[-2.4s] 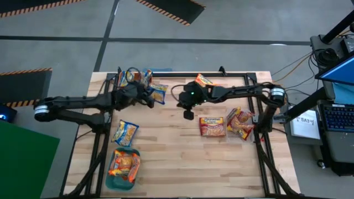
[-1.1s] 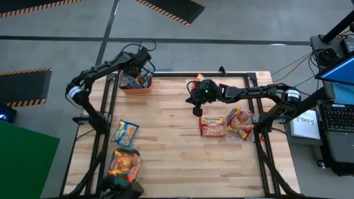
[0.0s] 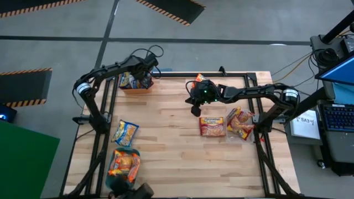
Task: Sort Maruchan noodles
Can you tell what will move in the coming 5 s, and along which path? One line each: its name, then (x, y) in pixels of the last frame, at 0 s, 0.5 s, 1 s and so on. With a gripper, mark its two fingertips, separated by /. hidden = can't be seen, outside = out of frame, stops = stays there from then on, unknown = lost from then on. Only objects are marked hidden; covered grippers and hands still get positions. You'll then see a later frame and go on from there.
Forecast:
red noodle packet: (212, 127) (212, 127) (212, 127) (207, 124) (198, 120) stops
robot's left gripper: (138, 76)/(142, 79) (145, 69)/(150, 75) (158, 83)/(162, 90) (159, 86)/(162, 93) (161, 87)/(165, 94) (166, 94)/(169, 101) (171, 96)/(173, 103) (171, 96)/(174, 103) (172, 98)/(175, 105) (180, 109)/(181, 116) (186, 113)/(187, 120)
robot's right gripper: (185, 101)/(185, 101) (187, 105)/(187, 105) (207, 125)/(207, 125) (214, 129)/(214, 129) (191, 116)/(191, 116) (191, 119)/(191, 119) (194, 122)/(194, 122) (196, 121)/(196, 121) (201, 114)/(201, 114) (205, 110)/(205, 110) (208, 113)/(208, 112)

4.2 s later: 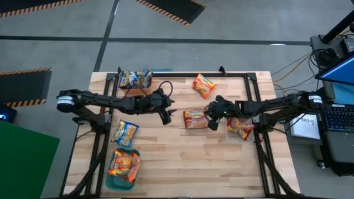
red noodle packet: (196, 119) (196, 119) (196, 119) (196, 119) (195, 119) (194, 119) (193, 119) (193, 118) (192, 117) (204, 119) (219, 121)
robot's left gripper: (175, 102)/(177, 109) (183, 111)/(185, 118) (187, 116)/(187, 122) (187, 123)/(187, 125) (186, 122)/(186, 123) (185, 122)/(185, 123) (185, 122)/(185, 123) (185, 122)/(185, 123) (185, 121)/(185, 122) (180, 112)/(180, 114) (175, 104)/(175, 106)
robot's right gripper: (203, 113)/(203, 113) (208, 109)/(208, 109) (207, 114)/(208, 113) (202, 114)/(207, 110) (201, 115)/(208, 110) (195, 118)/(202, 113) (191, 116)/(195, 112) (192, 115)/(193, 113) (193, 114)/(193, 114) (195, 111)/(195, 111) (211, 111)/(211, 111)

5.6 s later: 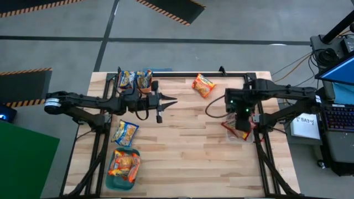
red noodle packet: (237, 124) (239, 125) (242, 126) (243, 127) (241, 128) (240, 128) (239, 129) (238, 131) stops
robot's left gripper: (177, 99)/(177, 101) (177, 99)/(177, 101) (177, 100)/(177, 102) (177, 100)/(177, 102) (177, 101)/(177, 102) (177, 101)/(177, 103) (177, 101)/(177, 103) (177, 101)/(177, 103) (177, 101)/(177, 102) (172, 97)/(173, 98) (164, 99)/(164, 100)
robot's right gripper: (237, 123)/(237, 123) (241, 128)/(241, 128) (238, 132)/(238, 132) (237, 135)/(237, 131) (232, 136)/(231, 130) (232, 133)/(232, 132) (230, 131)/(230, 131) (227, 134)/(227, 134) (224, 130)/(224, 130) (200, 111)/(200, 111) (203, 84)/(203, 84)

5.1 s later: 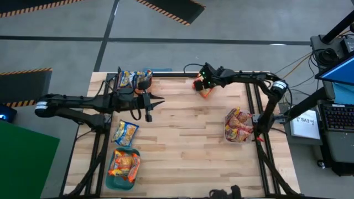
orange noodle packet: (204, 86) (199, 93) (194, 101) (190, 110) (188, 123) stops
robot's left gripper: (164, 99)/(164, 100) (165, 100)/(165, 101) (165, 100)/(166, 101) (165, 100)/(166, 101) (165, 100)/(166, 101) (173, 104)/(173, 106) (175, 113)/(176, 114) (175, 118)/(177, 121) (177, 116)/(182, 122) (179, 116)/(184, 122) (180, 118)/(183, 120)
robot's right gripper: (204, 84)/(204, 84) (202, 88)/(202, 88) (194, 99)/(194, 99) (190, 110)/(190, 110) (188, 120)/(188, 120) (193, 117)/(193, 117) stops

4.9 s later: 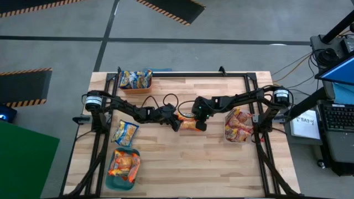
orange noodle packet: (188, 122) (187, 122) (186, 120) (171, 131) (141, 149) (131, 162) (127, 168) (126, 168) (126, 169) (125, 173) (124, 175)
robot's left gripper: (180, 117)/(183, 121) (182, 119)/(182, 120) (182, 116)/(182, 116) (169, 121)/(169, 121) (140, 140)/(140, 140) (125, 155)/(125, 155) (120, 162)/(121, 163) (112, 159)/(114, 162) (111, 159)/(114, 163) (121, 165)/(122, 166) (118, 169)/(119, 171)
robot's right gripper: (194, 119)/(194, 119) (194, 113)/(194, 113) (198, 98)/(198, 98) (198, 96)/(198, 96) stops

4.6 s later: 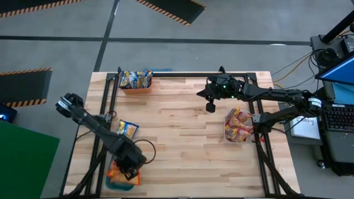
blue noodle packet: (125, 133) (125, 133) (125, 133) (125, 133) (125, 133) (132, 132) (155, 123) (164, 120) stops
robot's left gripper: (123, 170)/(124, 171) (119, 168)/(120, 169) (121, 171)/(121, 173) (127, 161)/(128, 163) (128, 130)/(129, 131) (131, 127)/(132, 128) (169, 119)/(169, 120) (171, 121)/(171, 122) (172, 121)/(172, 123) (169, 117)/(169, 118) (161, 116)/(161, 120)
robot's right gripper: (197, 94)/(197, 94) (197, 94)/(197, 94) (197, 94)/(197, 94) (197, 94)/(197, 94) (197, 94)/(197, 94) (198, 95)/(198, 95) (199, 96)/(199, 96) (199, 104)/(199, 104) (199, 108)/(199, 108) (200, 103)/(200, 103) (189, 106)/(189, 106)

